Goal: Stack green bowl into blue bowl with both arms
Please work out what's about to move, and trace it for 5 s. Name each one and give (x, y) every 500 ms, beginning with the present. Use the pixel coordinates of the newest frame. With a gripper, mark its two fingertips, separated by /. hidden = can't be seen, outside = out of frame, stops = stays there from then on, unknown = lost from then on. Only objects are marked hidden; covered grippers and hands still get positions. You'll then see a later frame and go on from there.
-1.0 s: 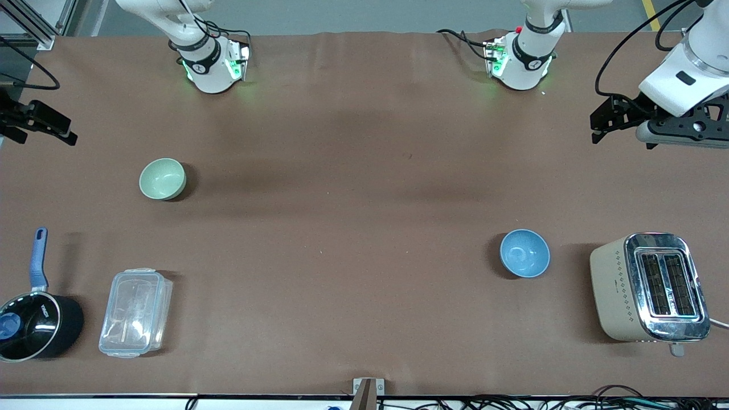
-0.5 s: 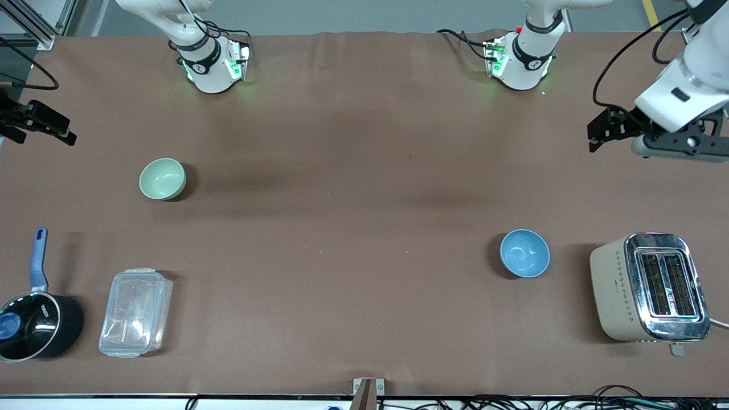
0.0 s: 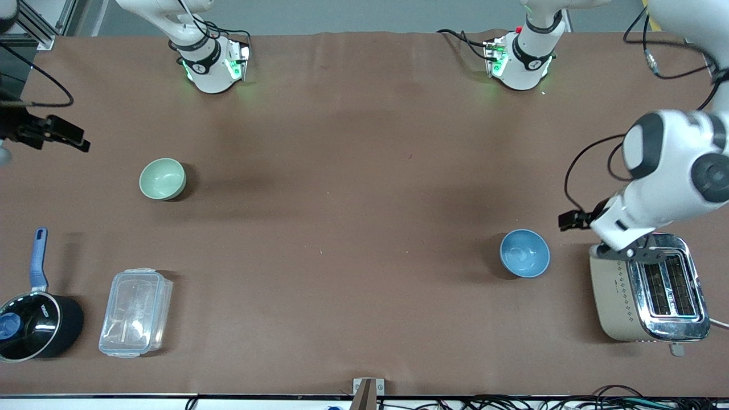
green bowl: (163, 179) (163, 179) (163, 179) (163, 178) (164, 177) (170, 175) (222, 177) (277, 182) (332, 186) (341, 189) (342, 194)
blue bowl: (525, 253) (525, 253) (521, 252) (491, 243) (412, 218) (353, 197) (343, 198) stops
robot's left gripper: (563, 228)/(600, 232) (536, 248)/(568, 250) (533, 251)/(548, 252) (520, 253)/(522, 253) (434, 221)/(436, 221) (367, 195)/(369, 195) (360, 197)/(367, 197) (381, 225)/(412, 220) (476, 237)/(517, 234) (547, 199)/(595, 200) (590, 159)/(639, 163)
robot's right gripper: (44, 145)/(86, 148) (91, 165)/(123, 168) (121, 176)/(144, 177) (146, 177)/(160, 176) (156, 177)/(158, 177) (158, 173)/(159, 173) (212, 174)/(213, 174) (292, 175)/(293, 175) (326, 182)/(327, 182) (328, 184)/(331, 185) (326, 184)/(337, 189)

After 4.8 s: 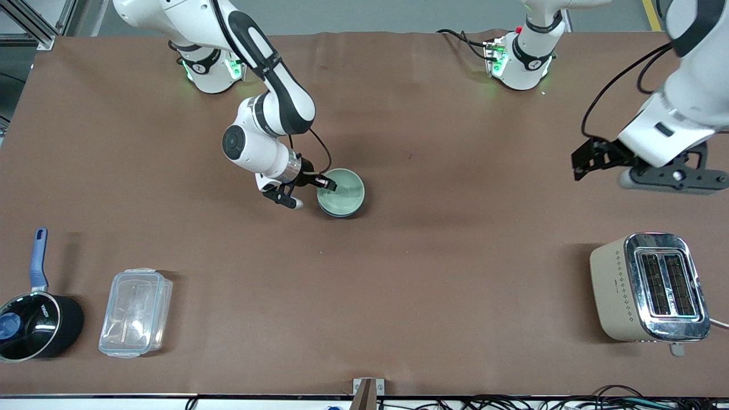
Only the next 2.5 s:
robot's left gripper: (577, 177)/(626, 181) (591, 142)/(640, 145) (590, 142)/(639, 146) (589, 142)/(638, 146) (590, 139)/(639, 143) (595, 139)/(645, 142)
robot's right gripper: (325, 184)/(334, 187) (326, 186)/(340, 192) (299, 190)/(318, 201) (187, 188)/(211, 199) (79, 166)/(114, 174) outside/(46, 141)

